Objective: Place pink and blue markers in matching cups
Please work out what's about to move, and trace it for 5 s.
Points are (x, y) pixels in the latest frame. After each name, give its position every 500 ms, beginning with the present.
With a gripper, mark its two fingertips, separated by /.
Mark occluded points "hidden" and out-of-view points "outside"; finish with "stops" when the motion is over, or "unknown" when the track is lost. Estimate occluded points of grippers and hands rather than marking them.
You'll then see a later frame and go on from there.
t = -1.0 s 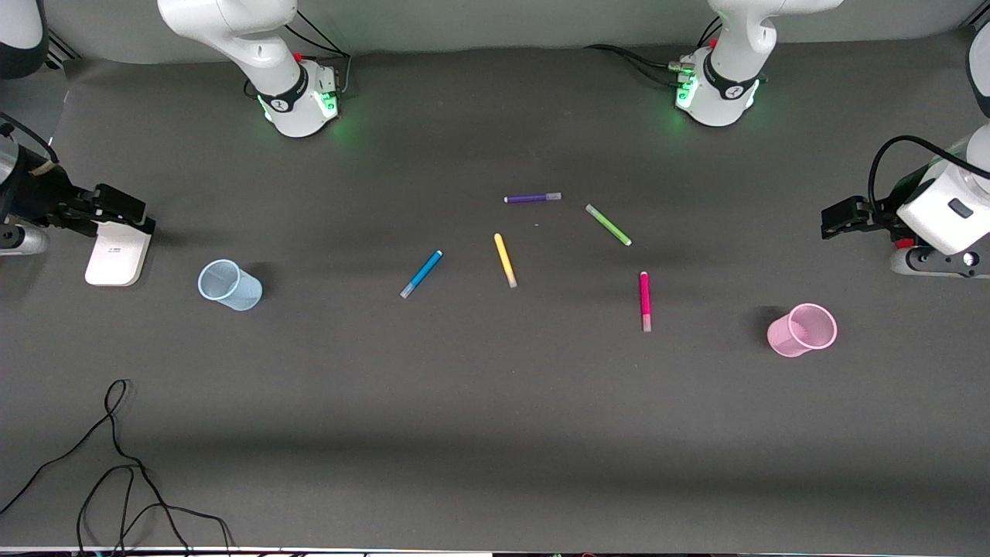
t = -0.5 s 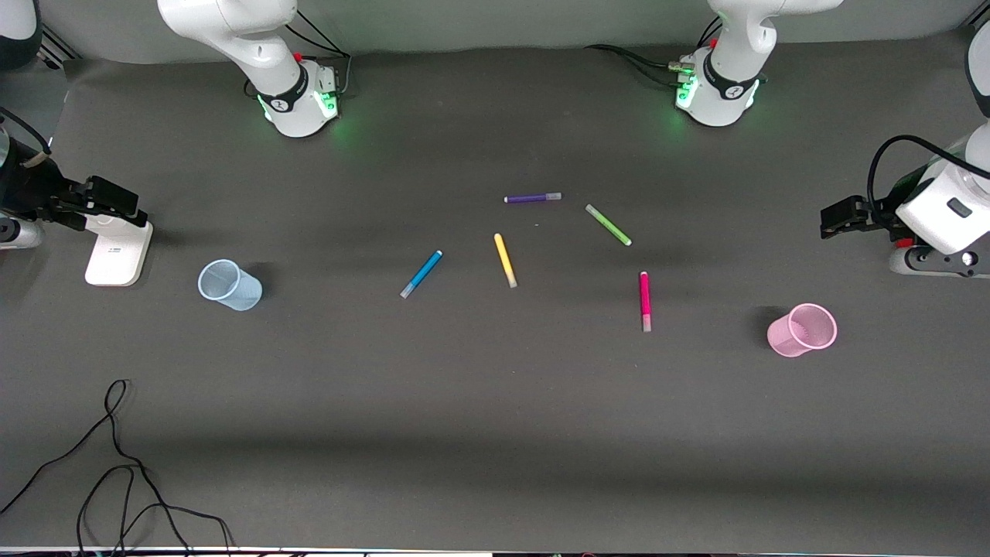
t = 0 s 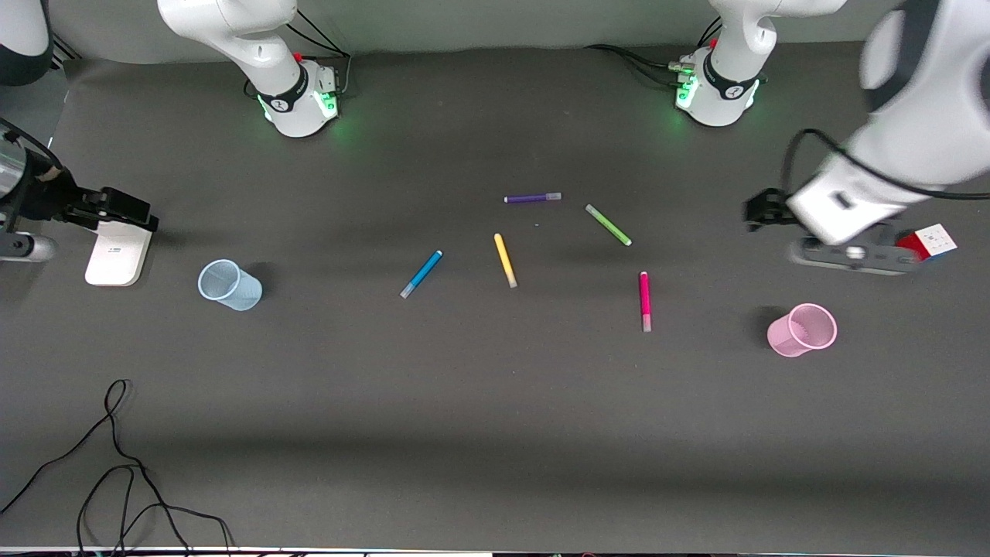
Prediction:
blue marker: (421, 274) (421, 274) (421, 274) (421, 274) (421, 274) (421, 274) (418, 278) (377, 280) (283, 270) (177, 262) (167, 279)
pink marker: (645, 302) (645, 302) (645, 302) (645, 302) (645, 302) (645, 302) (649, 302) (692, 301) (774, 293) (847, 281) (844, 299)
robot's left gripper: (752, 226)/(814, 234) (680, 224)/(736, 232) (660, 254)/(708, 260) (627, 270)/(669, 276) (621, 281)/(660, 287) (629, 285)/(653, 289) (638, 287)/(645, 288) (676, 286)/(684, 287) (790, 270)/(800, 269) (868, 251)/(878, 251) (834, 283)/(843, 283)
robot's right gripper: (101, 225)/(155, 227) (185, 244)/(225, 267) (290, 261)/(327, 292) (352, 280)/(385, 311) (389, 280)/(417, 310) (400, 277)/(422, 302) (408, 289)/(414, 297) (372, 302)/(377, 308) (224, 263)/(231, 271) (121, 266)/(128, 275) (131, 290)/(135, 298)

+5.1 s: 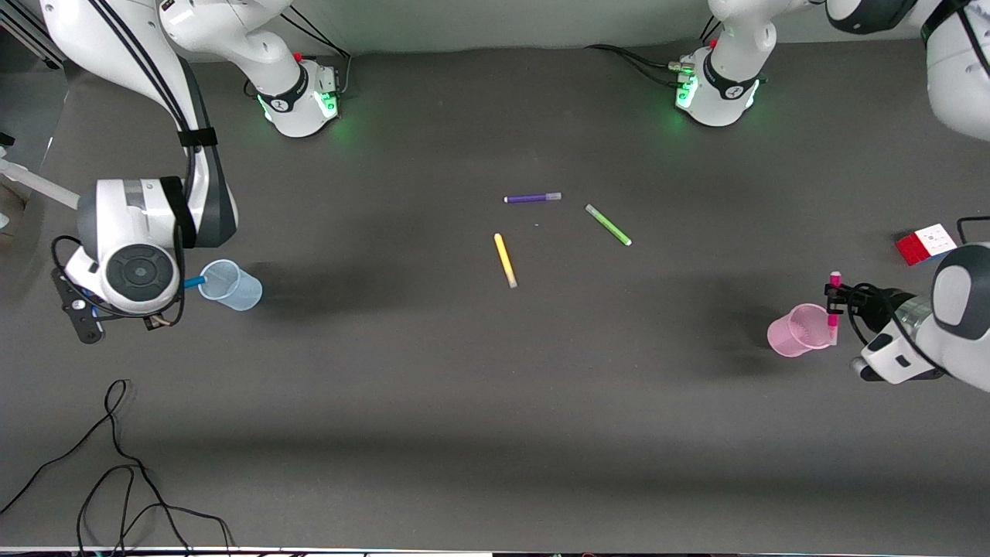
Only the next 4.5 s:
blue marker: (175, 286) hidden hidden hidden (217, 286) stops
pink marker: (834, 308) (815, 308) (807, 317) stops
robot's left gripper: (829, 288)/(838, 288) (811, 291)/(820, 291) (803, 292)/(819, 292) (814, 302)/(862, 302) (880, 282)/(942, 286) (869, 242)/(936, 248) (848, 230)/(916, 239) (846, 225)/(914, 235) stops
robot's right gripper: (139, 293)/(143, 301) (165, 295)/(167, 304) (177, 285)/(180, 295) (166, 271)/(176, 309) (96, 256)/(125, 299) (69, 255)/(114, 283) (71, 248)/(115, 273) (124, 249)/(166, 268) (125, 207)/(173, 214) (110, 205)/(162, 202)

